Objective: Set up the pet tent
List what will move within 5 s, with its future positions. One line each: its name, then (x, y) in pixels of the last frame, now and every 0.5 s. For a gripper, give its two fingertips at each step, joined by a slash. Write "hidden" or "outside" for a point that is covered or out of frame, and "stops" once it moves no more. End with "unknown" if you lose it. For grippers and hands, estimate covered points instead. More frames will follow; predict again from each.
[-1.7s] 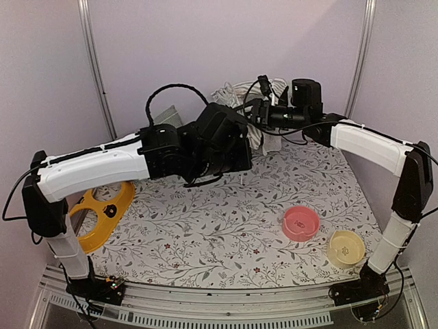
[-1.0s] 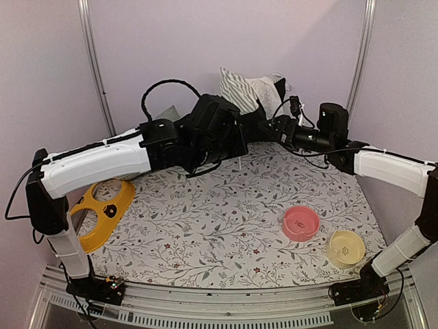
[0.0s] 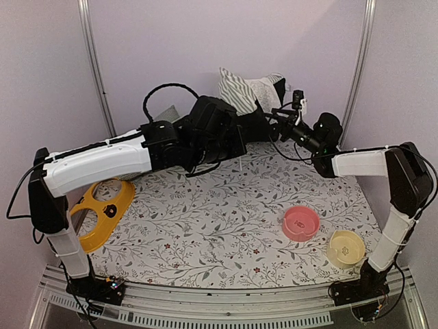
striped fabric pet tent: (250, 110) (250, 110) (250, 110) (252, 110) (255, 110) (257, 112) (257, 113) (257, 115) (257, 118) (258, 121) (256, 124)
thin white tent pole: (219, 113) (219, 111) (219, 110) (220, 109) (223, 107) (227, 107) (226, 108) (223, 109) (220, 110) (217, 110) (215, 110)
robot's left gripper: (240, 143)/(240, 143) (240, 142)/(240, 142) (241, 138)/(241, 138) (240, 137)/(240, 137) (248, 134)/(248, 134) (258, 128)/(258, 128) (253, 125)/(253, 125) (247, 119)/(247, 119) (236, 111)/(236, 111) (234, 108)/(234, 108) (231, 106)/(231, 106)
robot's right gripper: (262, 115)/(273, 110) (259, 116)/(270, 104) (250, 109)/(258, 100) (248, 101)/(250, 98) (251, 127)/(252, 126) (261, 138)/(262, 137) (258, 145)/(260, 144) (253, 149)/(254, 148) (247, 155)/(248, 154) (243, 153)/(244, 151) (241, 149)/(242, 148)

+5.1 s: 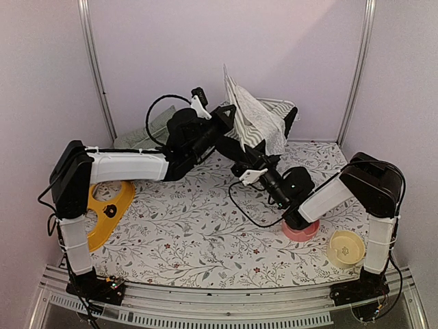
robot's right gripper: (241, 149)/(242, 148) (237, 146)/(238, 145) (236, 145)/(237, 143) (235, 144)/(236, 143) (235, 143)/(237, 142) (234, 142)/(235, 141) (233, 139)/(234, 138) (234, 139)/(235, 138) (236, 139)/(237, 138) (237, 139)/(238, 138) (239, 142)/(241, 141)

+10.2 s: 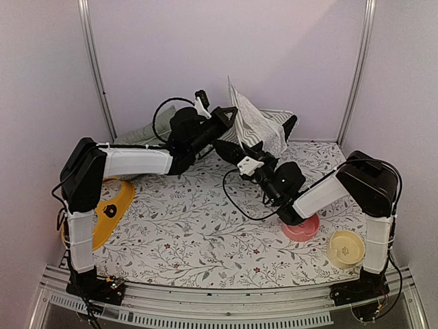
striped fabric pet tent: (254, 132) (254, 132) (254, 132) (253, 131) (253, 131) (253, 129) (253, 128) (252, 126) stops
robot's left gripper: (233, 108)/(233, 108) (233, 110)/(233, 110) (232, 111)/(232, 111) (232, 112)/(232, 112) (230, 113)/(230, 113) (228, 114)/(228, 114) (229, 113)/(229, 113) (229, 111)/(229, 111) (226, 106)/(226, 106) (226, 107)/(226, 107) (222, 107)/(222, 107)
robot's right gripper: (238, 147)/(239, 146) (238, 148)/(239, 146) (237, 148)/(238, 147) (236, 149)/(237, 148) (235, 150)/(236, 148) (234, 151)/(235, 149) (235, 149)/(236, 147) (233, 147)/(234, 145) (229, 141)/(230, 139) (228, 142)/(229, 140) (226, 154)/(229, 145)

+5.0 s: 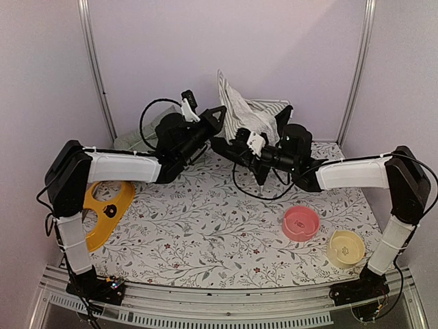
striped fabric pet tent: (250, 126) (245, 112) (244, 110) (245, 111) (245, 113) (246, 113) (247, 114) (247, 114) (246, 112) (244, 110) (243, 109)
thin white tent pole: (209, 108) (203, 97) (204, 93) (205, 93) (205, 94) (206, 95) (207, 95) (207, 95) (206, 94) (204, 91) (203, 90)
robot's left gripper: (223, 108)/(223, 108) (215, 100)/(215, 100) (218, 98)/(218, 98) (220, 99)/(220, 99) (222, 102)/(222, 102) (223, 102)/(223, 102) (224, 104)/(224, 104) (225, 103)/(225, 103) (228, 104)/(228, 104) (227, 104)/(227, 104) (226, 107)/(226, 107)
robot's right gripper: (227, 152)/(230, 143) (225, 166)/(231, 149) (239, 135)/(250, 124) (245, 125)/(255, 115) (247, 129)/(257, 120) (240, 130)/(248, 118) (235, 135)/(241, 118) (227, 123)/(233, 112) (223, 129)/(229, 122) (228, 126)/(230, 125) (228, 128)/(229, 127)

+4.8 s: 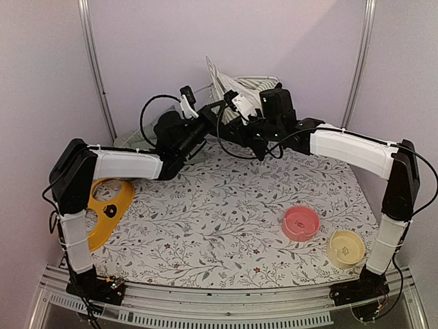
robot's left gripper: (226, 104)/(226, 104) (226, 108)/(226, 108) (226, 110)/(226, 110) (226, 111)/(226, 111) (225, 112)/(225, 112) (223, 115)/(223, 115) (224, 116)/(224, 116) (228, 117)/(228, 117) (234, 117)/(234, 117) (234, 116)/(234, 116) (236, 121)/(236, 121)
robot's right gripper: (227, 126)/(228, 125) (229, 129)/(230, 128) (228, 130)/(229, 129) (229, 131)/(230, 130) (226, 132)/(228, 131) (224, 135)/(226, 133) (225, 136)/(227, 133) (227, 136)/(235, 129) (234, 136)/(239, 132) (237, 131)/(238, 130) (236, 131)/(237, 129)

